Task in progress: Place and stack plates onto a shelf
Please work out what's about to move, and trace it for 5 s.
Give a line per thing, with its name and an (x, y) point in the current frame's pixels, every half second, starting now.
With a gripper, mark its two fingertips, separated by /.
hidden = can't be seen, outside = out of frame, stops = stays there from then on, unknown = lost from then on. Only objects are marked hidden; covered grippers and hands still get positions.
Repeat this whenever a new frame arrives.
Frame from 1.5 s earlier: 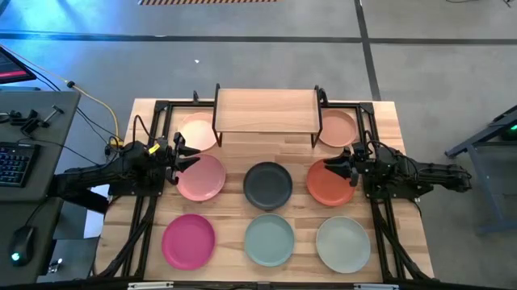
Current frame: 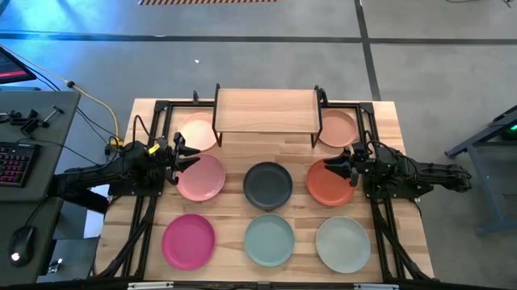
robot's left gripper: (202, 152)/(201, 158) (201, 148)/(201, 154) (200, 144)/(201, 150) (195, 133)/(196, 138) (188, 125)/(192, 130) (187, 122)/(191, 127) (190, 132)/(193, 138) (194, 139)/(196, 144) (197, 143)/(199, 147) (199, 144)/(200, 148) (202, 147)/(203, 151)

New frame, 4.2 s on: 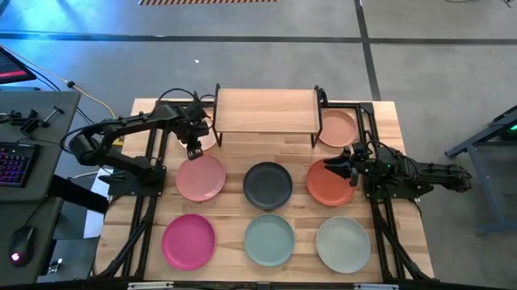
small pale pink plate: (198, 132) (198, 132) (198, 132) (198, 132) (197, 131) (196, 130) (194, 129) (191, 127) (193, 106) (195, 85) (196, 64)
robot's left gripper: (197, 144)/(199, 149) (200, 145)/(202, 149) (203, 146)/(205, 150) (204, 146)/(205, 150) (205, 147)/(206, 151) (204, 147)/(205, 147) (201, 147)/(201, 147) (198, 143)/(198, 143) (193, 133)/(193, 133) (194, 111)/(194, 111) (204, 89)/(204, 89)

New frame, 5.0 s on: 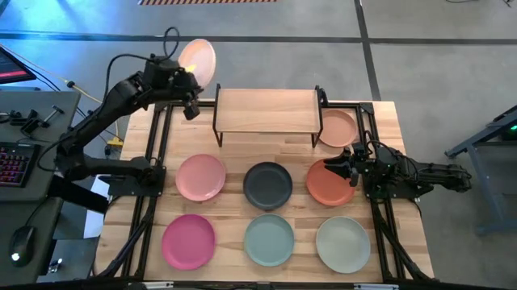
small pale pink plate: (196, 64) (228, 75) (239, 93) (243, 100) stops
robot's left gripper: (204, 89)/(204, 89) (228, 97)/(228, 97) (236, 117)/(236, 117) (237, 122)/(237, 122) (240, 119)/(240, 119) (240, 121)/(240, 121) (239, 120)/(238, 121) (238, 118)/(238, 122) (241, 112)/(242, 115) (262, 118)/(263, 122) (276, 133)/(276, 137)
robot's right gripper: (325, 167)/(324, 163) (325, 167)/(324, 163) (325, 167)/(324, 163) (325, 167)/(324, 163) (325, 167)/(324, 163) (325, 167)/(324, 163) (325, 167)/(324, 163) (325, 167)/(324, 163) (325, 167)/(324, 163) (325, 159)/(325, 156) (332, 154)/(330, 151)

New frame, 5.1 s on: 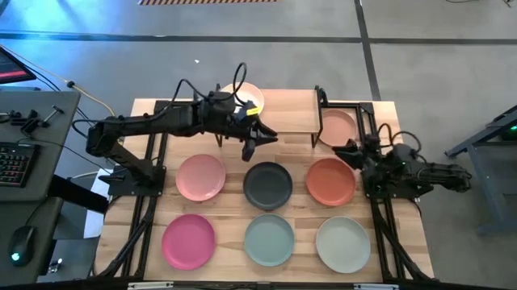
orange-red plate: (330, 182) (330, 182) (330, 182) (330, 182) (330, 182) (330, 182) (330, 182) (331, 183) (323, 189) (318, 189) (308, 177)
robot's left gripper: (278, 134)/(278, 138) (282, 137)/(282, 141) (283, 135)/(283, 139) (280, 140)/(280, 144) (264, 146)/(265, 149) (254, 150)/(255, 153) (254, 150)/(254, 154) (254, 150)/(254, 154) (254, 150)/(254, 154) (252, 151)/(253, 154) (247, 148)/(248, 151)
robot's right gripper: (336, 153)/(333, 149) (340, 143)/(341, 136) (336, 157)/(337, 149) (338, 187)/(337, 180) (329, 202)/(329, 194) (322, 207)/(323, 200) (320, 206)/(323, 201) (324, 203)/(324, 203) (318, 209)/(318, 209) (314, 209)/(314, 209) (307, 200)/(307, 200)

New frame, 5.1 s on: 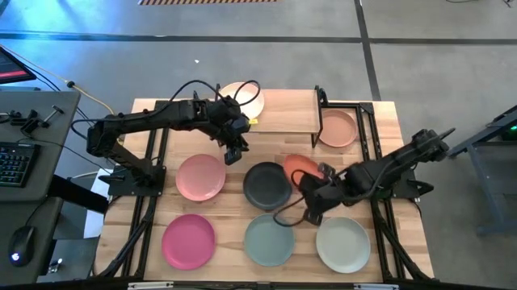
orange-red plate: (305, 174) (292, 129) (278, 116) (265, 104) (251, 91) (242, 98) (238, 101) (239, 99) (241, 97) stops
robot's left gripper: (247, 145)/(248, 148) (243, 129)/(244, 132) (238, 118)/(240, 120) (240, 110)/(242, 113) (238, 95)/(240, 97) (234, 90)/(236, 93) stops
robot's right gripper: (304, 194)/(304, 194) (293, 151)/(293, 151) (284, 124)/(284, 124) (277, 101)/(277, 101) (267, 111)/(267, 111) (259, 116)/(259, 116) (257, 116)/(257, 116) (256, 115)/(256, 115) (257, 113)/(255, 110) (257, 115)/(255, 111) (261, 109)/(260, 105)

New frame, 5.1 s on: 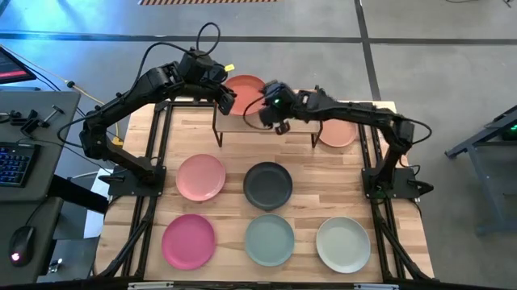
robot's left gripper: (233, 92)/(235, 95) (233, 119)/(235, 121) (236, 153)/(238, 156) (241, 166)/(242, 169) (240, 173)/(241, 175) (223, 174)/(225, 177) (219, 169)/(221, 172) (219, 169)/(221, 172) stops
robot's right gripper: (265, 109)/(264, 104) (291, 122)/(291, 118) (300, 140)/(301, 136) (303, 158)/(305, 154) (301, 179)/(304, 177) (297, 180)/(300, 178) (292, 178)/(295, 177) (289, 181)/(292, 179) stops

